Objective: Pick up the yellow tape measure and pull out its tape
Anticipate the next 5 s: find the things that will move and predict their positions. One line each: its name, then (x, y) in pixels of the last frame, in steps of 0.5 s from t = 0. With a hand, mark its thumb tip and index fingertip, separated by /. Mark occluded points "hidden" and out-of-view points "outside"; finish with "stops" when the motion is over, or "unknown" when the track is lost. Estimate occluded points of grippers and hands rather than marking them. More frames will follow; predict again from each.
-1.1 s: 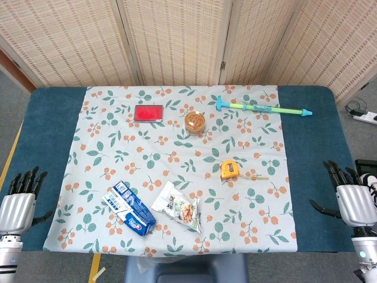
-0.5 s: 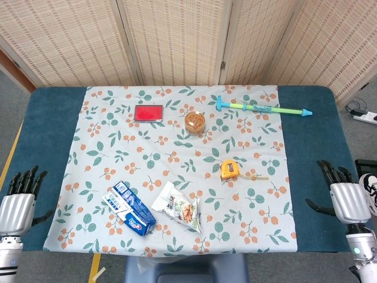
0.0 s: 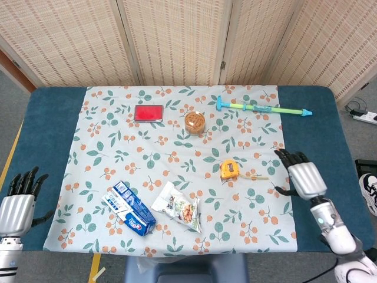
yellow tape measure: (230, 169) (230, 169) (230, 169) (227, 166) (212, 161) (190, 158) (168, 156) (164, 153) (166, 154) (167, 154) (170, 153)
left robot hand: (53, 212)/(48, 175) (50, 213)/(45, 176) (48, 213)/(44, 177) (54, 207)/(48, 173) (87, 187)/(82, 152) (120, 174)/(116, 135) (143, 170)/(140, 127) (160, 168)/(159, 125) (164, 164)/(163, 122) (164, 161)/(163, 121) (164, 159)/(163, 123)
right robot hand: (275, 187)/(274, 151) (242, 182)/(231, 152) (233, 179)/(220, 154) (230, 175)/(220, 155) (214, 171)/(206, 150) (190, 169)/(184, 146) (168, 167)/(163, 143) (163, 165)/(158, 141) (165, 165)/(160, 142) (167, 165)/(162, 141) (169, 164)/(165, 141)

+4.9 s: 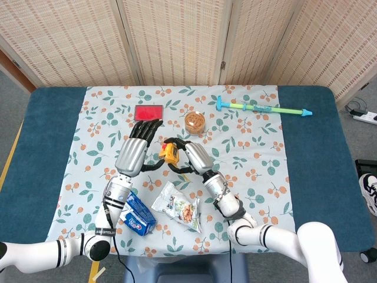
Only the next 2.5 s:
yellow tape measure: (170, 153) (171, 153) (171, 153) (176, 151) (197, 150) (228, 157)
left robot hand: (164, 160)/(163, 121) (164, 154)/(164, 133) (164, 154)/(162, 150) (159, 150)/(159, 147) (145, 143)/(144, 140) (122, 132)/(121, 130)
right robot hand: (168, 165)/(164, 141) (170, 164)/(166, 141) (170, 163)/(166, 141) (175, 162)/(171, 139) (197, 161)/(192, 139) (228, 168)/(223, 146)

